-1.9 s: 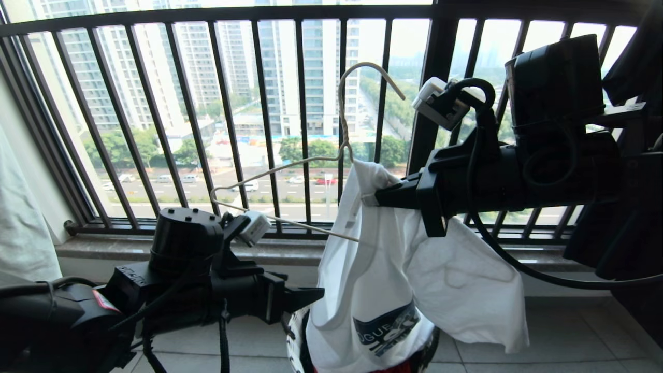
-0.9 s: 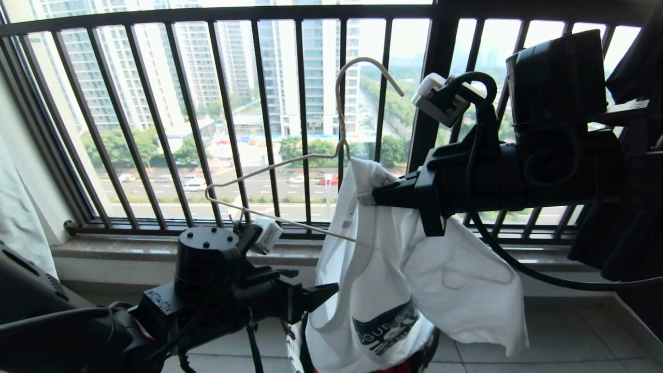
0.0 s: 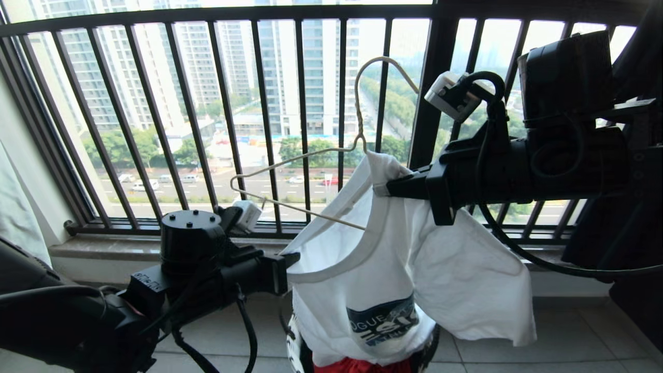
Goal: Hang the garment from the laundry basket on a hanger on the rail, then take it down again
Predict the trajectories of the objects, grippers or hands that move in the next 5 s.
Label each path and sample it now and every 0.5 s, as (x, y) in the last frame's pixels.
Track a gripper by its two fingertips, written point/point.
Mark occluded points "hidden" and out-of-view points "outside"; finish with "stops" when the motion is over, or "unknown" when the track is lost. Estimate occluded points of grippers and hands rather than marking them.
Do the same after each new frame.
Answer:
white printed T-shirt: (402, 266) (404, 260) (408, 259) (411, 263) (409, 264) (395, 263) (381, 263) (371, 264) (369, 267) (367, 269) (365, 264)
beige wire hanger: (373, 184) (376, 178) (380, 174) (381, 180) (383, 188) (380, 194) (372, 200) (365, 204) (358, 208) (351, 211) (348, 205)
robot's left gripper: (297, 253)/(299, 253) (278, 237)/(280, 237) (267, 229)/(269, 228) (266, 228)/(268, 228) (259, 219)/(261, 219) (250, 211)/(252, 210) (243, 203)/(244, 203) (231, 200)/(233, 200) (221, 195)/(222, 195) (240, 193)/(242, 193) (246, 172)/(248, 172)
robot's right gripper: (379, 190)/(381, 188) (388, 185)/(390, 182) (395, 184)/(396, 182) (399, 194)/(400, 191) (401, 201)/(401, 198) (395, 204)/(396, 201) (391, 208)/(392, 205) (391, 209)/(392, 207) (396, 208)/(397, 205) (385, 217)/(386, 214) (379, 222)/(380, 219)

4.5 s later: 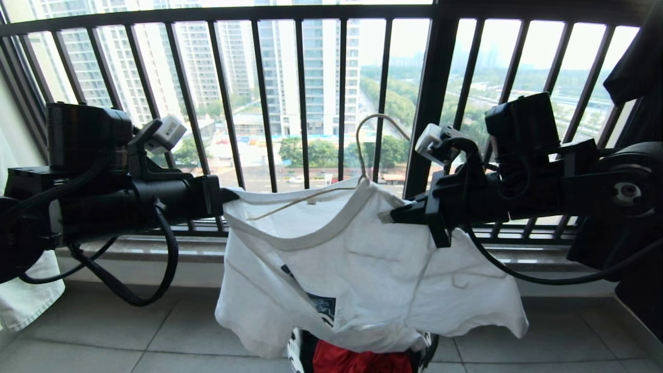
white printed T-shirt: (367, 269) (365, 264) (364, 258) (365, 248) (363, 245) (366, 234) (348, 220) (338, 225) (332, 230) stops
beige wire hanger: (350, 211) (348, 204) (346, 197) (347, 189) (347, 183) (345, 170) (338, 148) (322, 144) (311, 144) (310, 141) (312, 137)
robot's left gripper: (240, 192)/(242, 192) (248, 172)/(249, 172) (260, 157)/(262, 157) (272, 137)/(274, 137) (300, 133)/(302, 132) (323, 127)/(325, 126) (307, 88)/(310, 87) (302, 57)/(304, 56) (301, 52)/(303, 50) (305, 67)/(308, 65) (303, 85)/(321, 75)
robot's right gripper: (384, 218)/(385, 215) (378, 223)/(380, 220) (373, 219)/(375, 216) (382, 193)/(384, 190) (375, 187)/(377, 186) (367, 177)/(369, 176) (361, 150)/(363, 150) (340, 147)/(342, 147) (318, 165)/(321, 165) (319, 159)/(322, 159) (320, 157)/(323, 157)

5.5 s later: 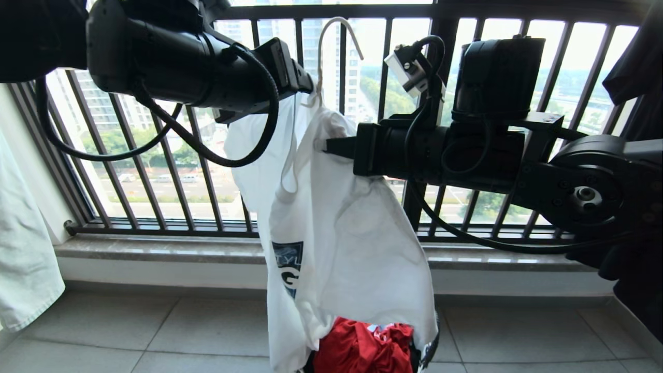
white printed T-shirt: (334, 231) (337, 230) (340, 230) (346, 232) (354, 236) (358, 243) (358, 249) (358, 250) (359, 253) (359, 258) (358, 261)
beige wire hanger: (316, 125) (322, 123) (328, 121) (333, 128) (338, 139) (341, 151) (341, 161) (341, 161) (341, 165) (341, 172) (341, 177)
robot's left gripper: (280, 107)/(323, 87) (271, 121)/(330, 98) (239, 110)/(298, 88) (215, 88)/(218, 87) (210, 110)/(211, 110) (224, 145)/(225, 146) (236, 153)/(239, 159) (256, 128)/(266, 159) (269, 129)/(279, 169) (277, 143)/(287, 185) (290, 156)/(296, 198)
robot's right gripper: (321, 146)/(324, 147) (327, 137)/(330, 138) (333, 134)/(335, 134) (341, 137)/(343, 137) (351, 150)/(353, 150) (351, 162)/(352, 162) (353, 172)/(353, 173) (353, 173)/(354, 173) (352, 178)/(353, 178) (355, 185)/(355, 184) (357, 194)/(357, 193)

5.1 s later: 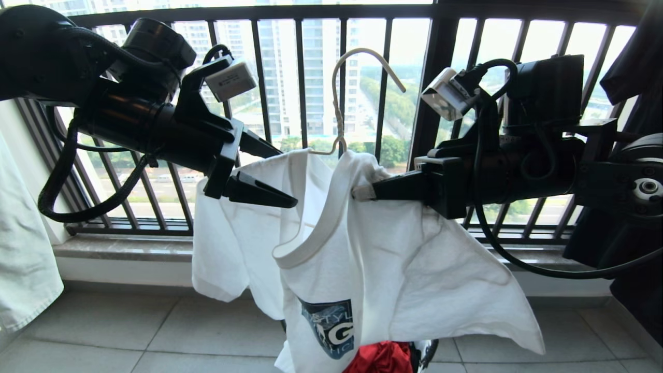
white printed T-shirt: (358, 261) (358, 260) (353, 261) (345, 262) (335, 261) (325, 258) (317, 255) (305, 252) (291, 250) (276, 247) (248, 243)
beige wire hanger: (341, 178) (342, 175) (341, 179) (338, 183) (333, 179) (326, 169) (320, 158) (307, 150) (291, 143) (275, 137) (243, 130)
robot's left gripper: (290, 159)/(296, 200) (297, 168)/(300, 196) (306, 183)/(306, 186) (309, 182)/(309, 185) (311, 179)/(311, 183) (306, 173)/(307, 176) (299, 174)/(299, 177) (279, 165)/(278, 168) (263, 161)/(263, 163) (245, 154)/(245, 155) (214, 146)/(213, 147)
robot's right gripper: (357, 194)/(357, 193) (359, 191)/(359, 190) (361, 187)/(361, 186) (360, 187)/(361, 186) (359, 190)/(360, 185) (371, 172)/(373, 169) (381, 147)/(385, 152) (380, 147)/(385, 152) (386, 131)/(391, 141) (404, 113)/(407, 123) (407, 98)/(408, 98)

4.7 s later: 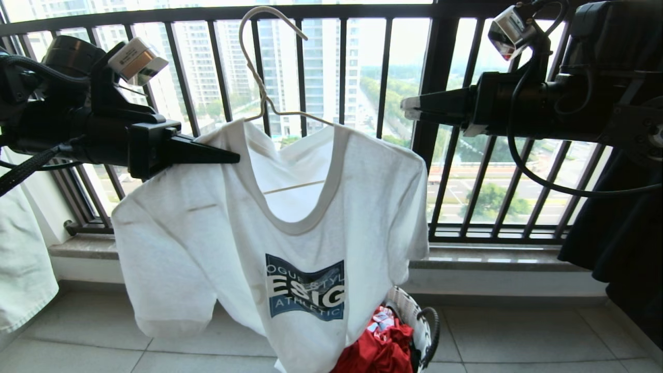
white printed T-shirt: (271, 247) (236, 241) (201, 237) (172, 240) (161, 243) (160, 240) (154, 231) (151, 228) (150, 230) (147, 232) (148, 236)
beige wire hanger: (269, 135) (230, 127) (192, 120) (159, 117) (147, 117) (142, 111) (135, 97) (135, 93) (139, 96) stops
robot's left gripper: (237, 154)/(236, 155) (200, 140)/(199, 141) (162, 137)/(161, 138) (128, 136)/(127, 136) (122, 139)/(121, 140) (115, 130)/(114, 129) (107, 110)/(108, 108) (120, 107)/(122, 106) (123, 109)/(125, 108) (128, 114)/(130, 112) (130, 115)/(132, 113)
robot's right gripper: (406, 105)/(410, 114) (406, 99)/(406, 99) (407, 102)/(408, 102) (400, 109)/(400, 109) (396, 116)/(397, 116) (404, 125)/(404, 126) (447, 151)/(448, 151) (487, 158)/(488, 158) (497, 158)/(498, 158) (501, 154)/(502, 154) (503, 152)/(504, 152)

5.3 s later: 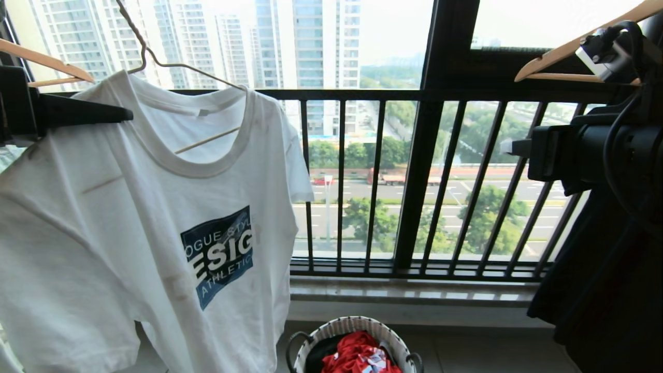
white printed T-shirt: (148, 238) (175, 261) (189, 276) (183, 279) (181, 280) (179, 283) (164, 282) (132, 278) (107, 275) (104, 272) (93, 264)
beige wire hanger: (143, 103) (165, 139) (174, 163) (163, 165) (157, 167) (143, 173) (112, 171) (78, 170) (50, 171) (35, 168) (26, 160)
robot's left gripper: (132, 116)/(134, 115) (170, 150)/(171, 149) (142, 189)/(142, 190) (128, 189)/(127, 190) (123, 190)/(122, 192) (112, 196)/(111, 197) (65, 208)/(65, 208) (35, 211)/(37, 210) (4, 220)/(8, 219) outside/(0, 224) outside
robot's right gripper: (505, 152)/(506, 152) (516, 155)/(517, 155) (537, 153)/(538, 152) (540, 151)/(542, 151) (545, 148)/(546, 148) (556, 151)/(558, 151) (577, 146)/(578, 146) (579, 145)/(580, 145) (577, 147)/(578, 146) (570, 150)/(571, 149) (553, 158)/(554, 158)

